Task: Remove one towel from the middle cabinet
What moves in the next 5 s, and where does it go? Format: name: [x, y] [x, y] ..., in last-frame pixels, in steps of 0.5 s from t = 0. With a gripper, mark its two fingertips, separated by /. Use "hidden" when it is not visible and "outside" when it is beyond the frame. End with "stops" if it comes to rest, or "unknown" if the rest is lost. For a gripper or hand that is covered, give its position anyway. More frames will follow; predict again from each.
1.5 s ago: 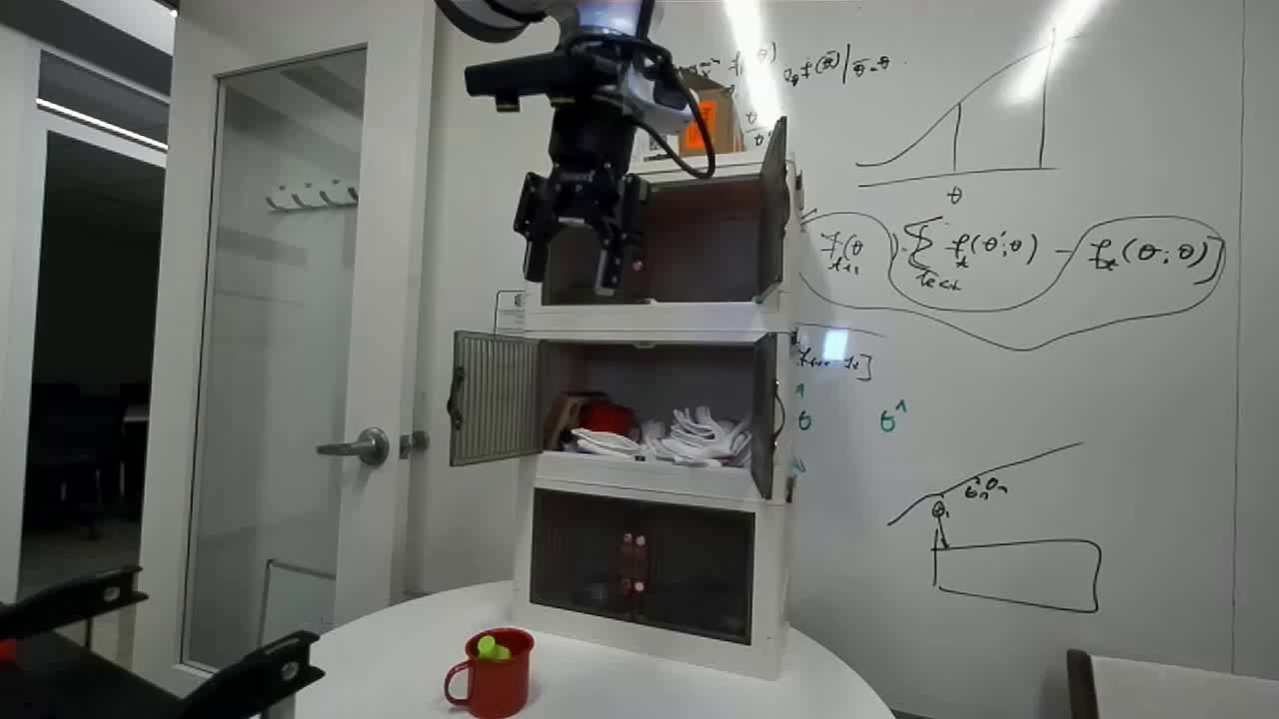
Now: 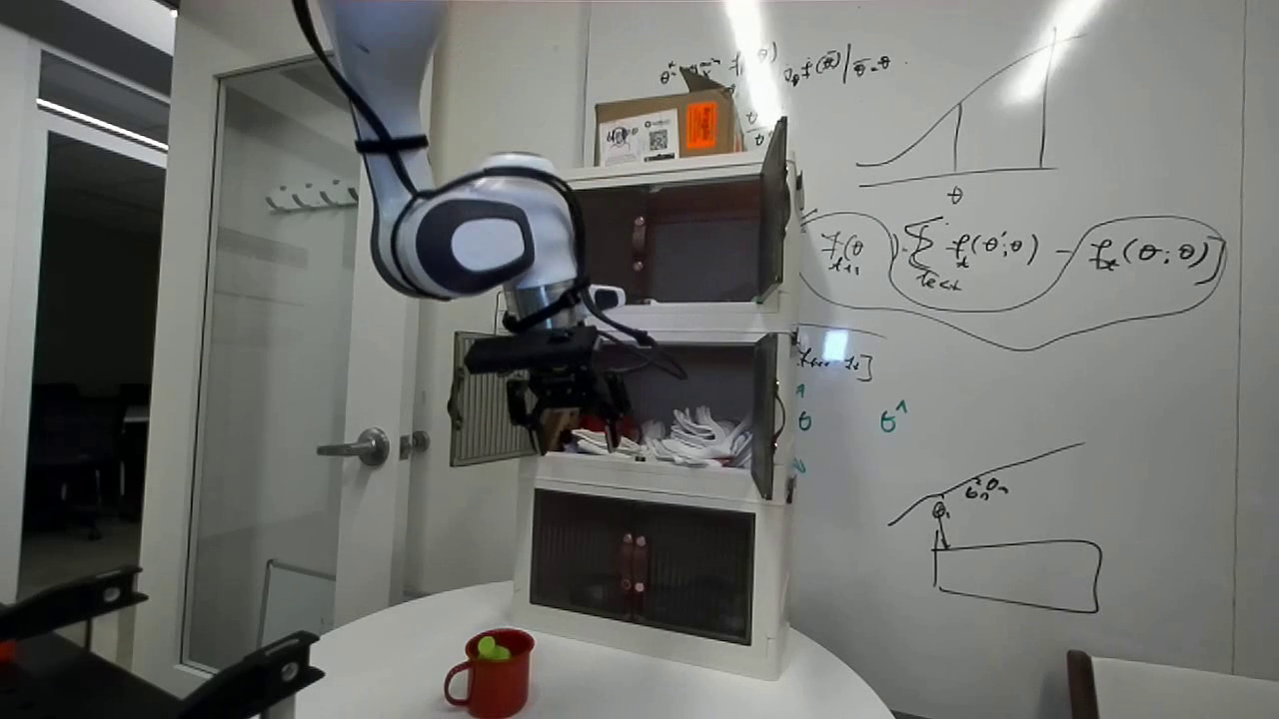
gripper: [613, 450]/[549, 454] [658, 470]/[601, 484] [697, 449]/[646, 462] [700, 435]/[651, 450] [684, 425]/[639, 445] [701, 413]/[658, 434] [712, 401]/[668, 420] [711, 402]/[666, 415] [708, 405]/[663, 415] [696, 412]/[672, 418] [683, 420]/[679, 421]

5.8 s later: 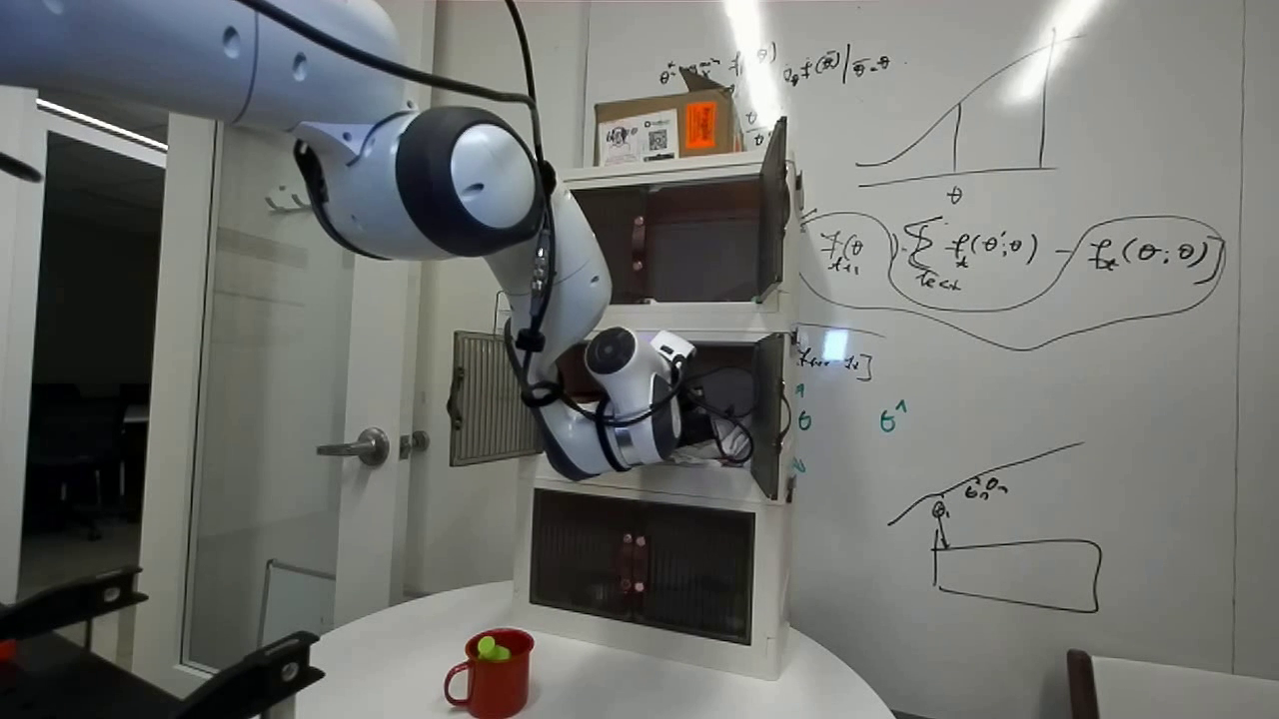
white towel with red stripe: [705, 433] [702, 430] [689, 428] [660, 423] [622, 432] [585, 469] [570, 580] [570, 683] hidden hidden [542, 717]
gripper: [684, 415]/[680, 416] [683, 400]/[679, 402] [663, 420]/[659, 421] [642, 378]/[638, 379] [632, 350]/[628, 351] [596, 395]/[591, 397] [594, 490]/[588, 490] [601, 588]/[596, 587] [563, 679]/[558, 678] [574, 691]/[550, 680] [615, 594]/[560, 577]

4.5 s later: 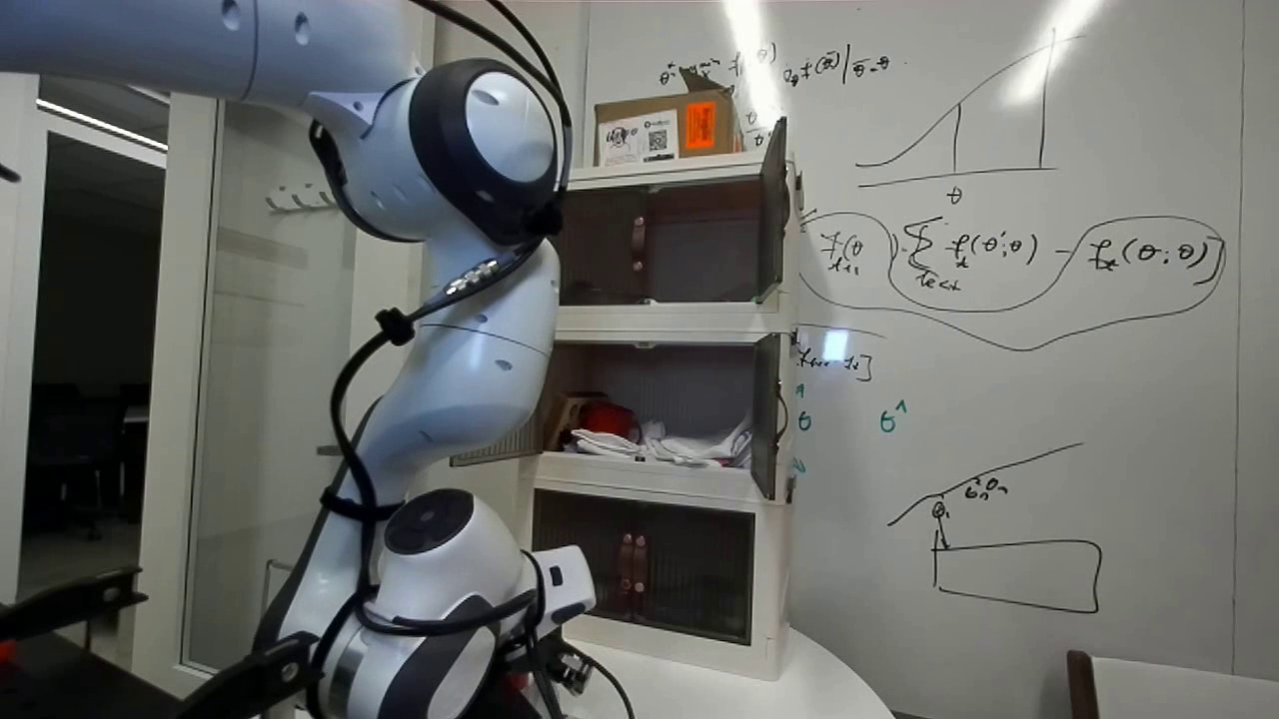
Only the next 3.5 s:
gripper: [576, 687]/[551, 675] [614, 590]/[558, 573] [586, 570]/[521, 556] [527, 574]/[449, 566] [549, 503]/[480, 489] [605, 395]/[543, 388] [589, 329]/[522, 326] [577, 299]/[501, 294]

